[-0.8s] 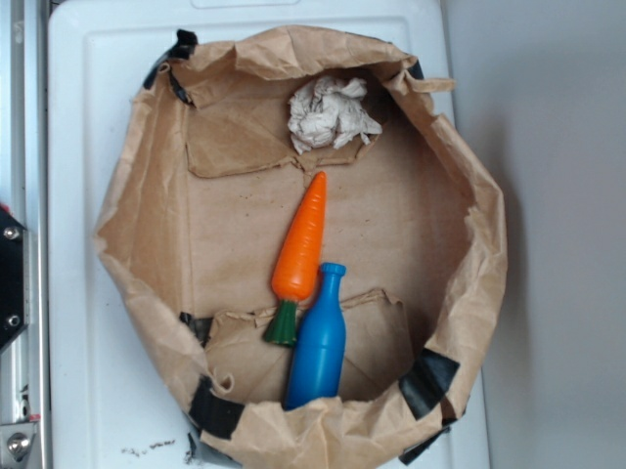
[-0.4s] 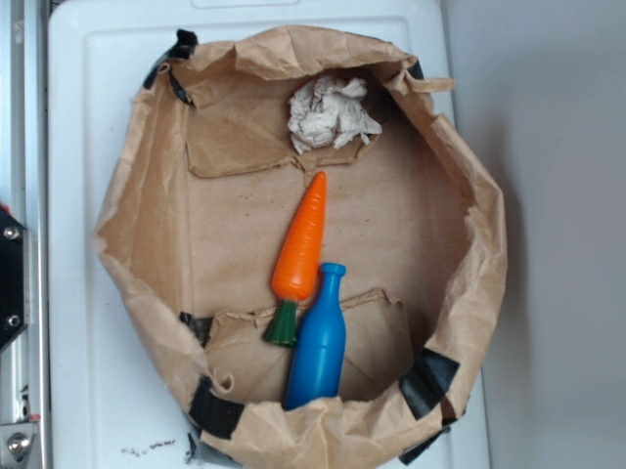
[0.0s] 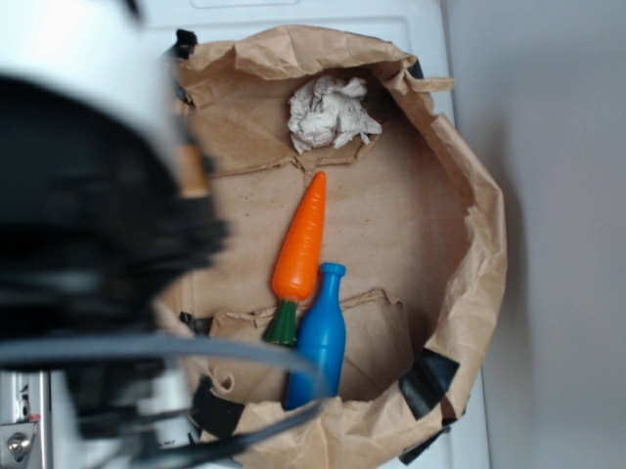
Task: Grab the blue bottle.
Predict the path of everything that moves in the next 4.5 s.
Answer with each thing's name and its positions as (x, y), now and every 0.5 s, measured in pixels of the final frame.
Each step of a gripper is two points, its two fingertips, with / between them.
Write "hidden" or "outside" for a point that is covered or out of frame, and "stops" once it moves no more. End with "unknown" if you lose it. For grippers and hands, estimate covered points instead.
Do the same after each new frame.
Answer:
blue plastic bottle: (318, 349) (318, 349) (318, 349) (318, 349) (318, 349) (318, 349) (318, 349) (310, 350) (313, 330) (322, 289)
orange toy carrot: (298, 259) (298, 259) (298, 259) (298, 259) (298, 259) (298, 259) (298, 259) (284, 257) (297, 244) (305, 240)
black robot gripper: (132, 249)/(161, 386) (220, 242)/(245, 381) (308, 234)/(328, 376) (293, 213)/(358, 341) (284, 217)/(370, 315) (286, 280)/(370, 352) (281, 316)/(361, 371) (279, 342)/(340, 371) (289, 316)/(342, 339) (299, 268)/(350, 294)

